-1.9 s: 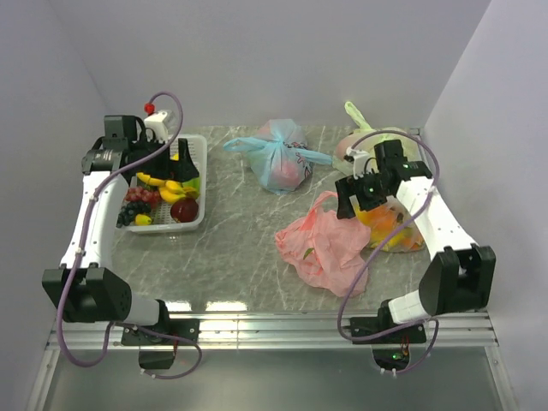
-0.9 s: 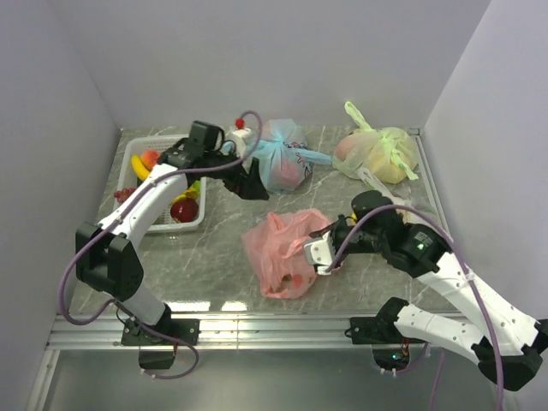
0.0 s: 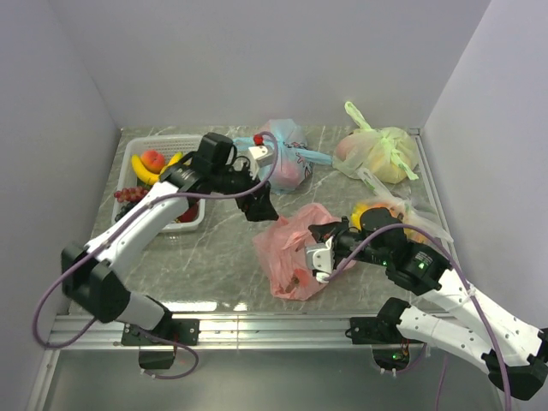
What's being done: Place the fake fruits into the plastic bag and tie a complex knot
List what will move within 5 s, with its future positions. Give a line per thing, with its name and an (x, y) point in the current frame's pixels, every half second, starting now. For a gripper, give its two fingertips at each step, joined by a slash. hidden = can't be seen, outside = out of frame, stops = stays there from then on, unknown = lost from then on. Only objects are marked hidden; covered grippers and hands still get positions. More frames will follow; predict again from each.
pink plastic bag: (299, 251) (296, 246) (280, 225) (280, 216) (283, 210) (283, 216) (281, 211) (285, 211) (289, 209) stops
robot's left gripper: (268, 197)/(278, 217) (279, 225)/(283, 231) (248, 189)/(248, 189) (257, 184)/(257, 184) (264, 181)/(264, 181) (257, 177)/(257, 177) (229, 169)/(250, 183) (154, 147)/(179, 152) (156, 159)/(171, 162) (183, 179)/(189, 191) (193, 185)/(195, 195)
robot's right gripper: (308, 228)/(308, 228) (309, 219)/(309, 219) (338, 259)/(338, 254) (333, 198)/(347, 172) (279, 191)/(293, 170) (299, 195)/(299, 195) (299, 195)/(299, 195) (301, 200)/(301, 200) stops

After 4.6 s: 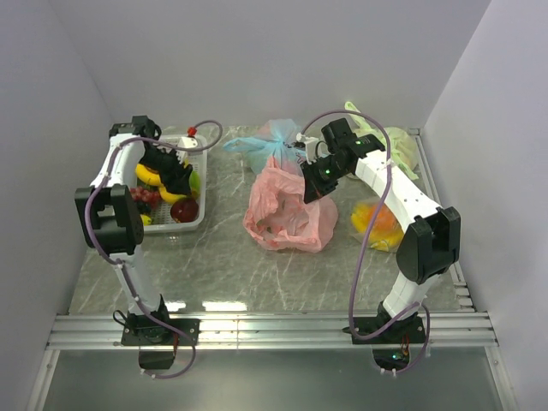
pink plastic bag: (290, 210) (290, 210) (290, 210) (281, 205) (271, 203) (274, 208) (278, 207) (283, 205) (285, 201) (274, 189) (269, 183)
yellow banana bunch: (176, 181) (176, 182) (178, 176) (188, 155) (230, 152) (275, 179) (276, 191) (278, 204) (276, 207) (268, 191) (255, 189)
robot's left gripper: (187, 180)/(192, 194) (194, 188)/(196, 194) (196, 173)/(197, 177) (193, 137)/(196, 138) (237, 122)/(238, 123) (280, 175)/(280, 174) (277, 176)/(276, 177) (279, 197)/(278, 199) (279, 205)/(278, 205) (270, 169)/(272, 170) (267, 199)/(270, 202)
robot's right gripper: (305, 202)/(305, 202) (306, 202)/(306, 202) (306, 202)/(306, 202) (292, 190)/(292, 190) (281, 193)/(281, 193) (292, 202)/(292, 202) (296, 202)/(296, 202) (289, 186)/(289, 186) (288, 190)/(288, 190) (293, 210)/(293, 210) (295, 209)/(296, 210)

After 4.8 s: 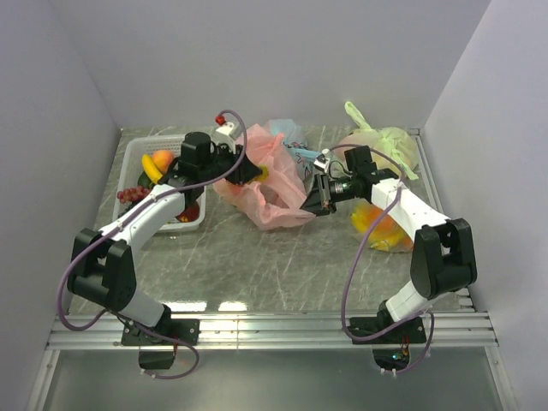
pink plastic bag: (266, 181) (274, 187) (278, 198) (272, 201) (263, 195) (263, 195) (267, 197) (267, 192) (272, 196) (276, 199) (277, 201)
yellow banana bunch: (255, 177) (255, 206) (254, 218) (242, 218) (233, 213) (236, 207) (238, 207) (238, 211) (248, 221) (254, 225) (256, 224)
robot's left gripper: (258, 170)/(262, 172) (272, 213)/(273, 218) (269, 221)/(268, 225) (261, 222)/(260, 226) (245, 226)/(244, 231) (255, 223)/(254, 227) (255, 223)/(253, 228) (245, 232)/(242, 237) (262, 196)/(264, 216) (231, 239)/(238, 256) (233, 252)/(243, 259)
robot's right gripper: (296, 215)/(296, 215) (292, 177)/(309, 178) (278, 172)/(297, 162) (285, 183)/(285, 183) (297, 167)/(297, 167) (275, 150)/(290, 142) (279, 180)/(286, 174) (294, 166)/(294, 166) (290, 181)/(290, 181) stops

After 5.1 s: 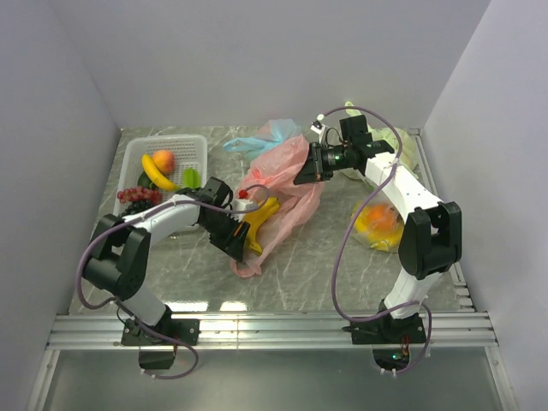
pink plastic bag: (277, 201) (277, 201) (277, 198) (279, 190) (277, 201) (274, 203) (272, 202) (272, 202) (273, 202) (277, 198) (275, 193)
yellow banana bunch: (256, 223) (256, 223) (261, 221) (270, 215) (275, 216) (274, 217) (274, 217) (274, 217) (274, 217) (276, 216) (275, 211)
orange-pink peach: (163, 162) (163, 162) (163, 162) hidden hidden (163, 162) (163, 162) (171, 163) (190, 155) (265, 187) hidden
robot's left gripper: (233, 253)/(242, 260) (227, 248)/(237, 255) (236, 248)/(236, 248) (235, 214)/(235, 214) (220, 199)/(228, 207) (146, 133)/(173, 138) (150, 154)/(173, 158) (162, 161)/(178, 164) (176, 141)/(190, 145) (260, 177)/(267, 190) (233, 151)/(250, 164)
robot's right gripper: (294, 182)/(294, 182) (294, 183)/(294, 183) (295, 180)/(295, 180) (309, 171)/(309, 171) (307, 181)/(307, 181) (303, 182)/(303, 182) (301, 178)/(301, 178) (301, 180)/(301, 180) (303, 178)/(303, 178) (299, 171)/(299, 171) (299, 168)/(299, 168)

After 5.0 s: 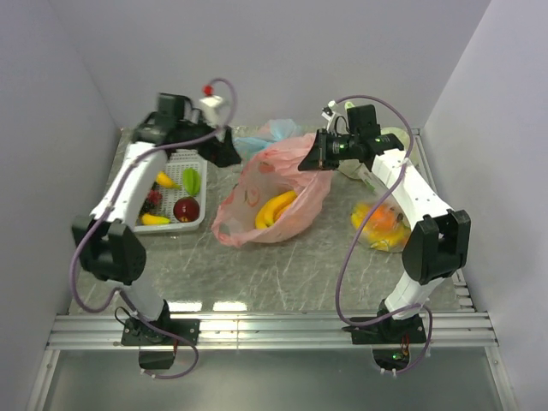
dark red apple: (186, 210) (186, 210) (191, 209) (219, 202) (247, 195) (259, 193) stops
green starfruit: (191, 181) (191, 181) (191, 181) (191, 181) (191, 181) (191, 181) (191, 181) (191, 177) (207, 155) (282, 189) (287, 196)
robot's left gripper: (225, 148)/(242, 161) (171, 199)/(193, 205) (178, 207)/(192, 209) (214, 157)/(226, 168) (257, 169)/(273, 182) (183, 138)/(205, 141) (179, 167)/(199, 166) (184, 187)/(196, 185) (207, 150)/(217, 154) (277, 184)/(290, 194) (210, 156)/(227, 175)
robot's right gripper: (299, 168)/(299, 168) (300, 168)/(300, 168) (301, 169)/(301, 169) (299, 166)/(299, 166) (298, 162)/(298, 162) (298, 164)/(298, 164) (299, 164)/(299, 164) (300, 164)/(300, 164) (298, 161)/(298, 161) (298, 154)/(298, 154) (301, 156)/(301, 156)

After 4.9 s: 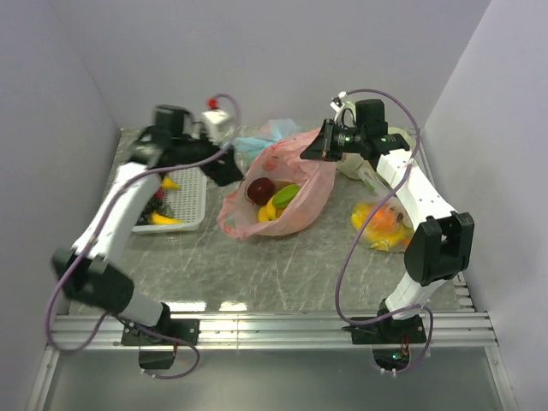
red grape bunch: (144, 193) (144, 193) (144, 195) (158, 191) (204, 177) (250, 164) (275, 173) (288, 177) stops
robot's left gripper: (228, 159)/(245, 177) (149, 191)/(164, 203) (137, 186)/(154, 195) (149, 187)/(149, 188) (150, 156)/(150, 156) (253, 155)/(253, 155) (279, 149)/(289, 160) (148, 132)/(169, 140) (137, 193)/(154, 199) (165, 204)/(172, 211) (138, 170)/(152, 178)

